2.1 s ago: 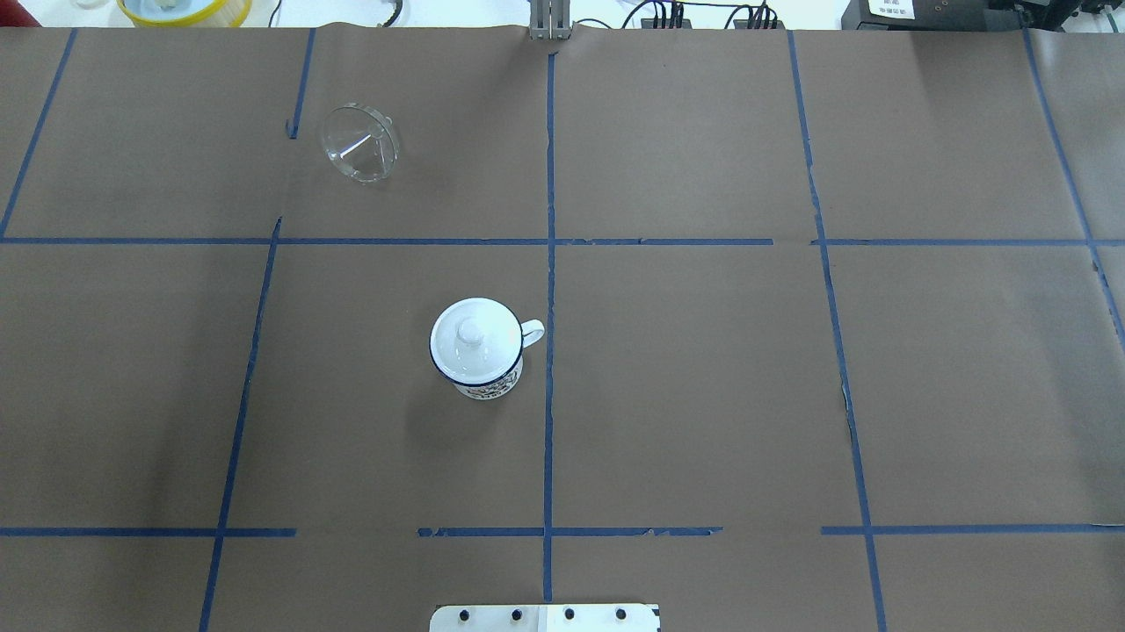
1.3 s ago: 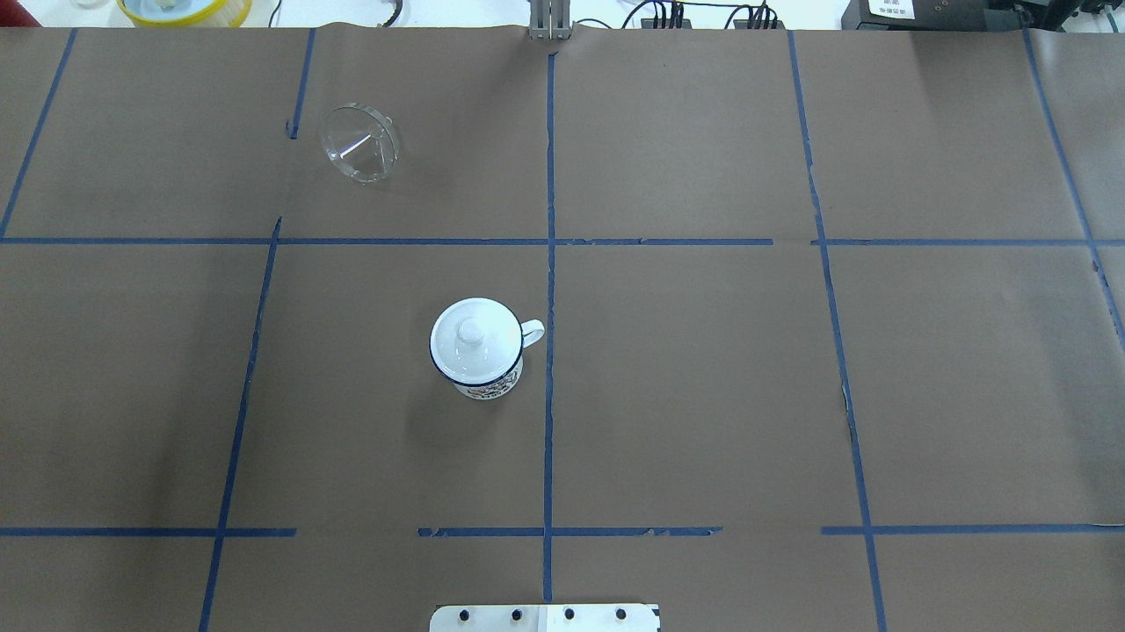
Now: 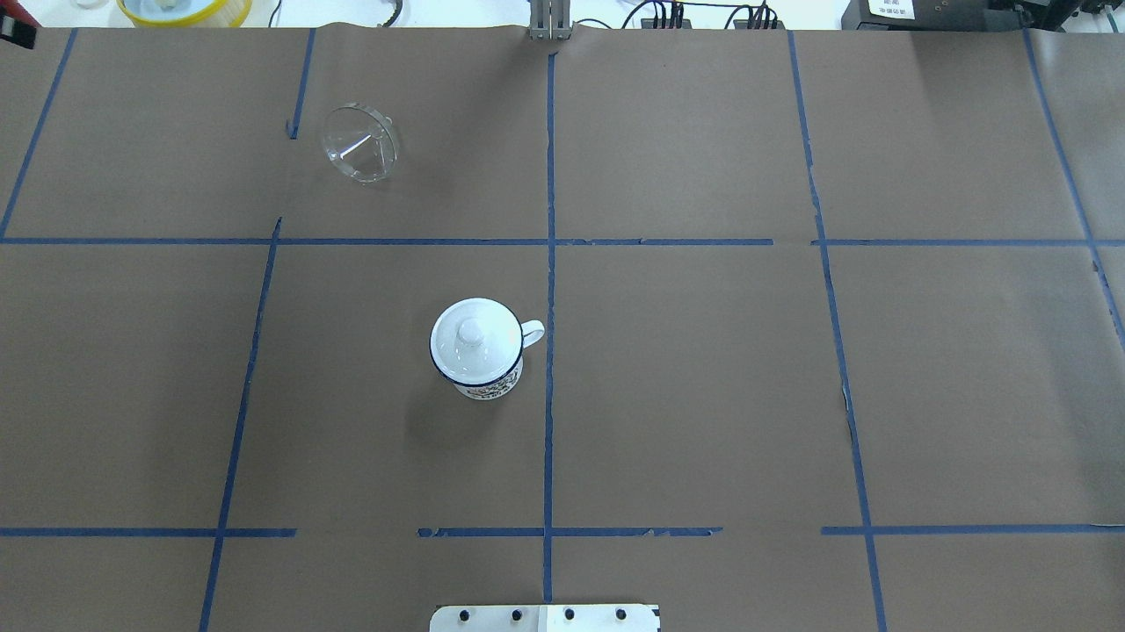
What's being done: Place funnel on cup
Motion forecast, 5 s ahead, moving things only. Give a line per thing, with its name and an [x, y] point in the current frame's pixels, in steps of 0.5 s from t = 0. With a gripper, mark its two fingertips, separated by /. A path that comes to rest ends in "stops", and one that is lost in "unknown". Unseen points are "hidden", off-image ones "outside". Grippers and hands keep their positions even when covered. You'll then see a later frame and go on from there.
white cup lid with knob: [475, 341] [475, 341] [475, 341] [475, 341] [475, 341] [475, 341] [475, 341] [475, 341] [456, 331] [437, 321] [414, 311]
robot's left gripper: outside/[34, 41] [219, 108]/[285, 105] [367, 213]/[443, 200] [412, 279]/[488, 265] [429, 306]/[503, 294] [438, 316]/[512, 305] [440, 324]/[514, 313] [443, 326]/[510, 316] [463, 326]/[490, 322] [453, 323]/[481, 320] [378, 293]/[408, 294]

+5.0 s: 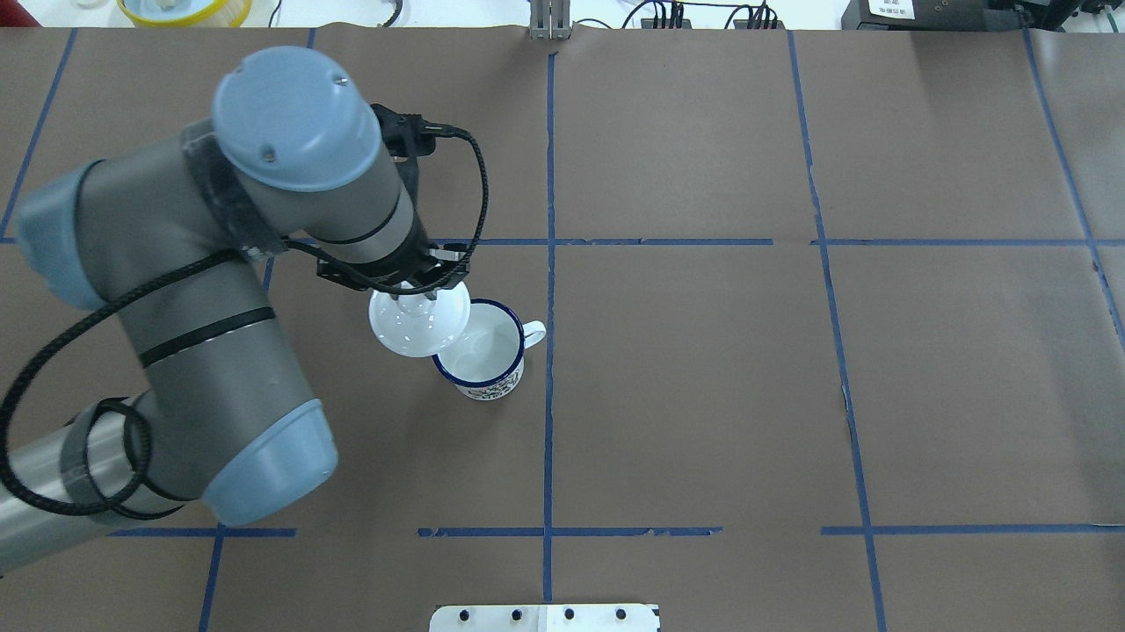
white cup lid with knob: [418, 311] [355, 323] [350, 330] [350, 333] stops
robot's left gripper: [383, 293]/[412, 294] [328, 309]/[355, 312] [337, 314]/[362, 317] [337, 318]/[361, 321] [332, 319]/[364, 323] [322, 311]/[390, 311] [356, 251]/[411, 212] [370, 198]/[389, 135] [350, 156]/[351, 93] [363, 136]/[362, 79] [363, 132]/[362, 86]

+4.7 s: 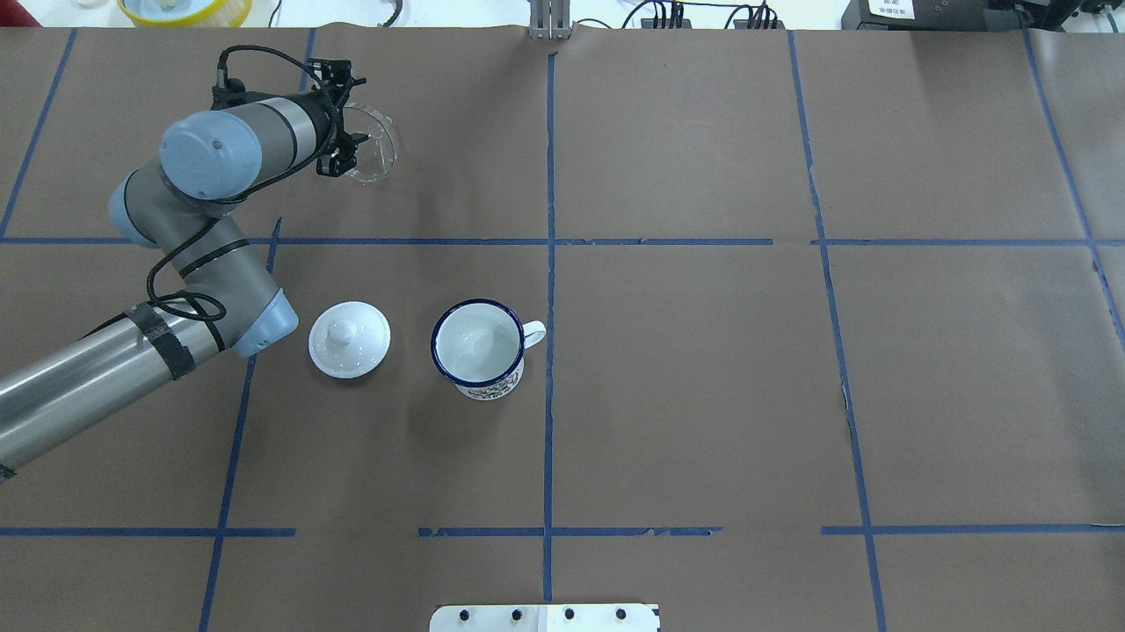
clear glass funnel: [360, 142] [360, 142] [360, 142] [363, 143] [374, 133] [392, 113] [410, 137] [420, 211] [444, 262] [461, 284] [464, 292]
robot's left gripper: [364, 135]/[362, 82] [361, 132]/[360, 86] [354, 137]/[352, 93] [356, 128]/[355, 102] [364, 103]/[364, 100] [387, 70]/[386, 66] [402, 76]/[404, 72] [438, 173]/[440, 170] [467, 251]/[470, 248] [514, 251]/[517, 250] [506, 266]/[509, 265]

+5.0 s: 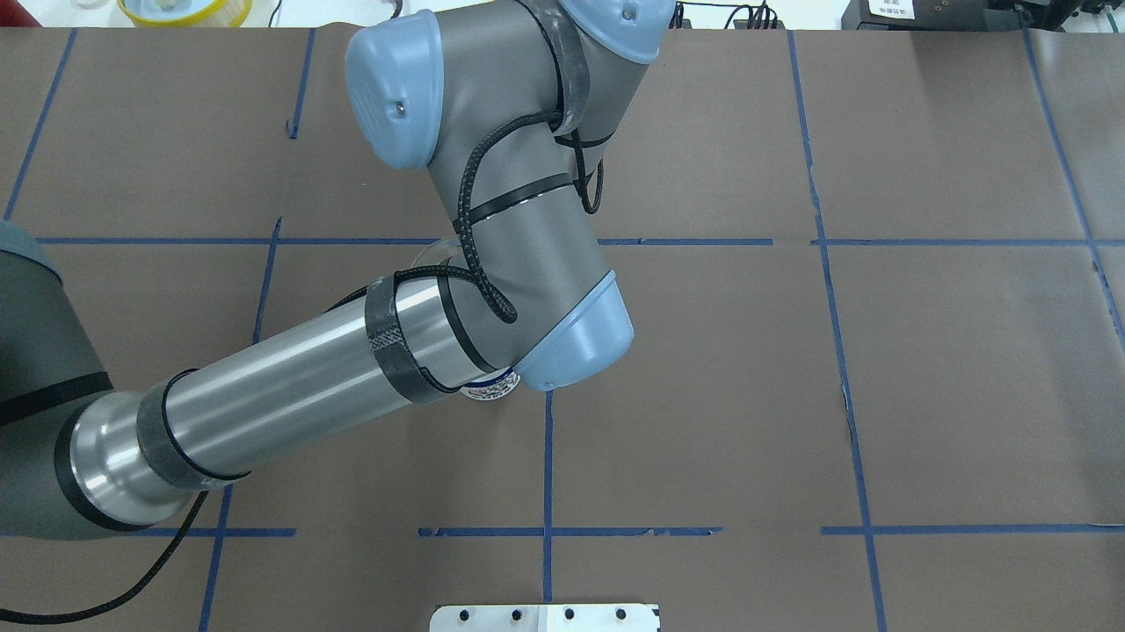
clear glass funnel: [464, 291] [469, 315] [473, 338] stops
robot's left gripper: [506, 265]/[509, 264] [507, 307]/[510, 306] [510, 331]/[513, 331] [515, 327]/[518, 326] [516, 321]/[519, 320] [502, 316]/[537, 306] [402, 272]/[483, 260] [151, 168]/[232, 184] outside outside outside

